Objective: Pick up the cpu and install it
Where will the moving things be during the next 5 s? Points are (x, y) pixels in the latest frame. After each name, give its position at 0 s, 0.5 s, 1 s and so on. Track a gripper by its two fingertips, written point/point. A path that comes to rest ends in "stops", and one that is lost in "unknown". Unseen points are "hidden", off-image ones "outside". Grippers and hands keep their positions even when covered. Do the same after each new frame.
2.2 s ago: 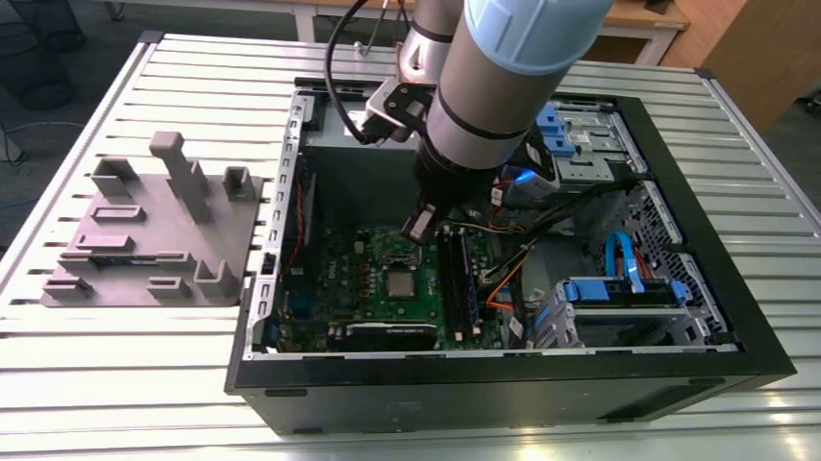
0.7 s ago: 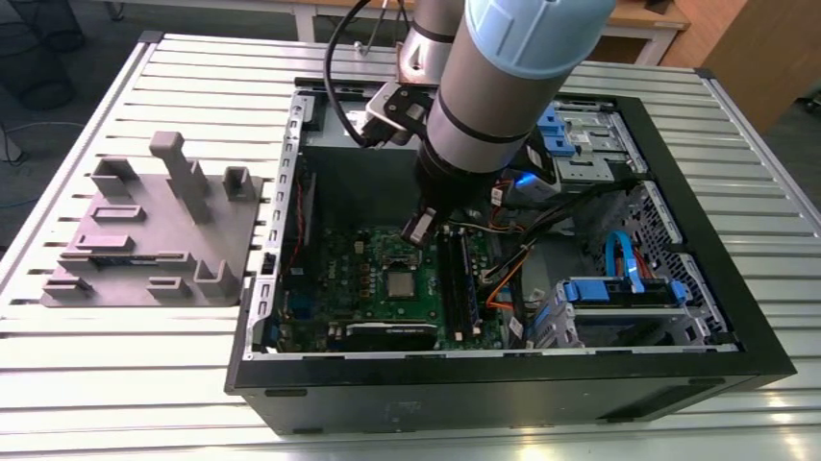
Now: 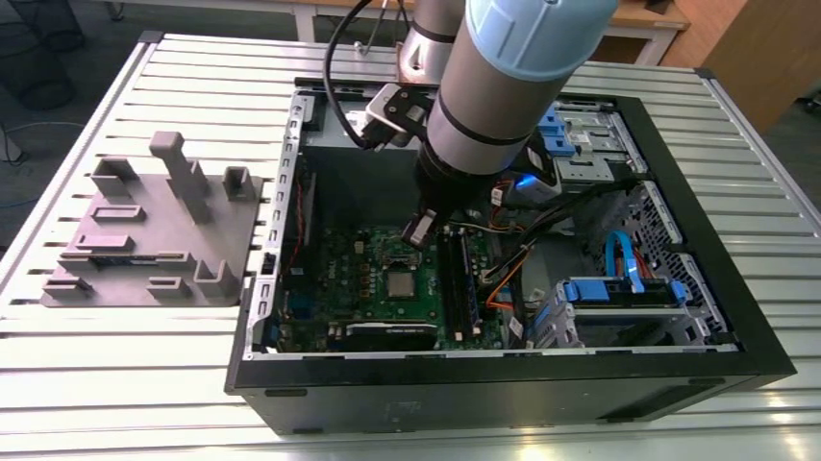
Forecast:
metal CPU socket cover: (402, 254) (402, 254) (401, 261) (401, 278) stops

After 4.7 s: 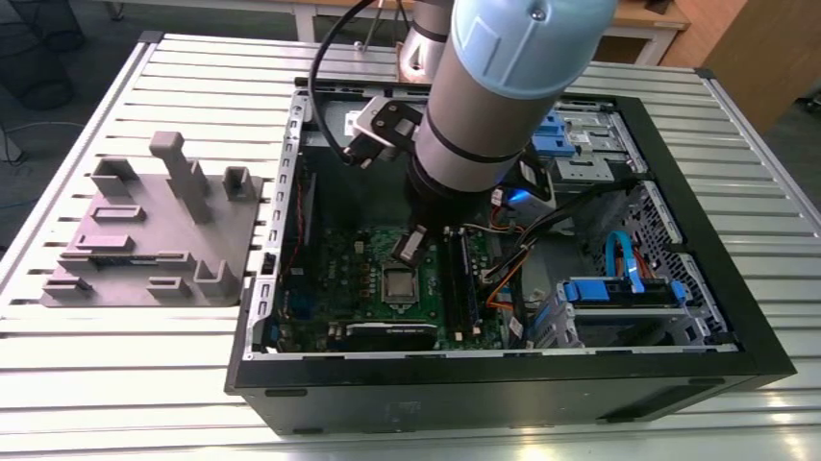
gripper: (421, 249)/(421, 250) (426, 249)/(425, 250) (433, 249)/(433, 249) (433, 249)/(433, 249) (433, 246)/(433, 247) (433, 240)/(433, 240) (438, 235)/(438, 236) (443, 233)/(443, 233) stops

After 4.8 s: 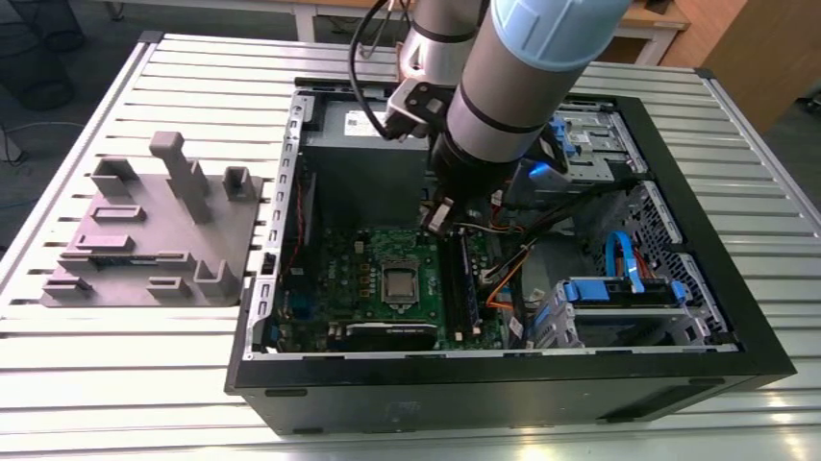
gripper: (441, 226)/(441, 227) (440, 227)/(440, 227) (442, 225)/(442, 225) (441, 223)/(440, 223) (437, 223)/(437, 223) (436, 225)/(436, 225) (436, 228)/(436, 228) (435, 227)/(435, 228) (433, 229)/(433, 230) (432, 236)/(432, 236) (432, 242)/(432, 242)

